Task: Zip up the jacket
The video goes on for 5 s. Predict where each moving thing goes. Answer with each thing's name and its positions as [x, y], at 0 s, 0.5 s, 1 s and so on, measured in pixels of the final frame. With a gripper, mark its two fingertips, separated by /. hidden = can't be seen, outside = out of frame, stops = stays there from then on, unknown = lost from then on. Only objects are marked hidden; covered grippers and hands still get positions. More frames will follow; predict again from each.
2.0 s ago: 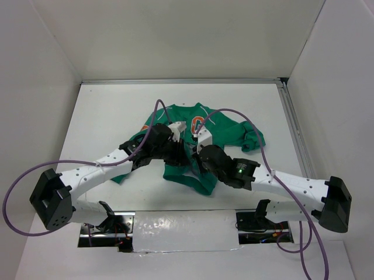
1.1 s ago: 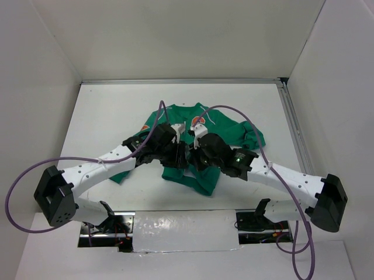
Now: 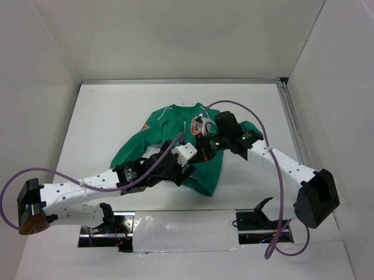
green zip jacket with orange G: [189, 143] [189, 143] [189, 143] [189, 143] [189, 143] [189, 146] [187, 156] [186, 159] stops
robot's left gripper: [175, 154]/[189, 170] [176, 152]/[188, 168] [177, 151]/[187, 165] [185, 157]/[185, 157] [183, 158]/[183, 158] [185, 162]/[185, 162] [186, 167]/[186, 167] [182, 180]/[183, 181] [169, 193]/[183, 204] [161, 202]/[176, 198] [169, 197]/[181, 191]
robot's right gripper: [189, 162]/[189, 162] [189, 158]/[189, 158] [190, 158]/[190, 158] [191, 156]/[191, 156] [188, 151]/[188, 151] [189, 144]/[189, 144] [193, 136]/[193, 135] [199, 142]/[212, 141] [195, 149]/[208, 147] [194, 147]/[207, 147] [196, 145]/[209, 145]

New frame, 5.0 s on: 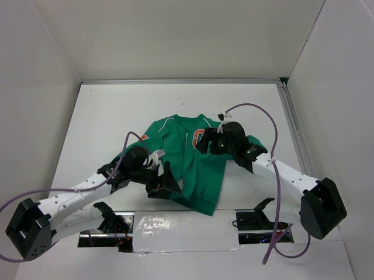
green zip jacket with orange G: [186, 159] [186, 159] [186, 159] [186, 159] [186, 159] [189, 149] [191, 140] [192, 135] stops
robot's left gripper: [169, 197]/[181, 191] [167, 211]/[180, 199] [172, 201]/[179, 189] [179, 188]/[180, 185] [172, 187]/[172, 187] [162, 170]/[162, 170] [160, 146]/[160, 146] [152, 155]/[156, 150] [152, 162]/[158, 157] [159, 157]/[162, 154] [162, 154]/[162, 154]
robot's right gripper: [196, 146]/[209, 146] [198, 149]/[212, 150] [202, 147]/[215, 149] [203, 147]/[216, 150] [200, 152]/[213, 153] [204, 143]/[215, 145] [214, 139]/[224, 143] [205, 137]/[217, 141] [204, 136]/[216, 140] stops

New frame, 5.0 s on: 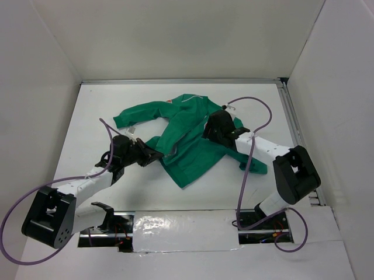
robot's left gripper: [162, 154]/[162, 154] [162, 152]/[162, 152] [160, 158]/[160, 158] [160, 164]/[160, 164] [164, 148]/[164, 148] [170, 138]/[170, 138] [166, 148]/[166, 148] [158, 161]/[158, 161] [158, 165]/[158, 165] [158, 170]/[163, 167] [164, 168]/[164, 168]
robot's right gripper: [204, 134]/[216, 138] [182, 143]/[190, 141] [167, 151]/[173, 148] [166, 160]/[174, 156] [175, 162]/[183, 157] [186, 137]/[194, 135] [177, 142]/[183, 140] [168, 154]/[174, 149] [172, 160]/[178, 155] stops

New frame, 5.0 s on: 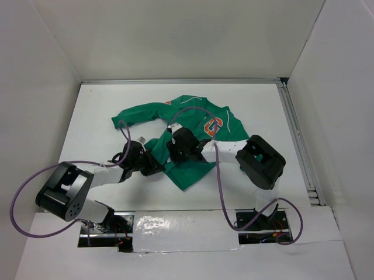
robot's left gripper: [164, 168]/[164, 168] [171, 139]/[171, 139] [175, 142]/[175, 142] [165, 168]/[165, 168] [165, 168]/[165, 168] [167, 168]/[167, 168] [167, 168]/[167, 168] [168, 169]/[168, 169] [166, 160]/[166, 160] [158, 156]/[158, 156] [153, 160]/[153, 160]
robot's right gripper: [171, 159]/[178, 156] [176, 154]/[185, 150] [179, 147]/[187, 144] [179, 152]/[187, 149] [167, 164]/[171, 160] [165, 170]/[169, 165] [169, 164]/[171, 163] [168, 163]/[168, 163] [172, 147]/[172, 147] [183, 124]/[183, 124] [207, 104]/[207, 104]

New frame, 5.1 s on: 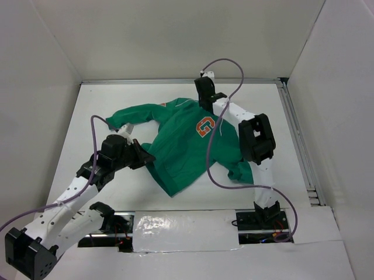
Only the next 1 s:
robot's left gripper: [154, 158]/[154, 158] [143, 179]/[158, 170] [138, 164]/[153, 155]
robot's right gripper: [208, 101]/[208, 101] [208, 100]/[224, 99] [228, 85]/[247, 91]

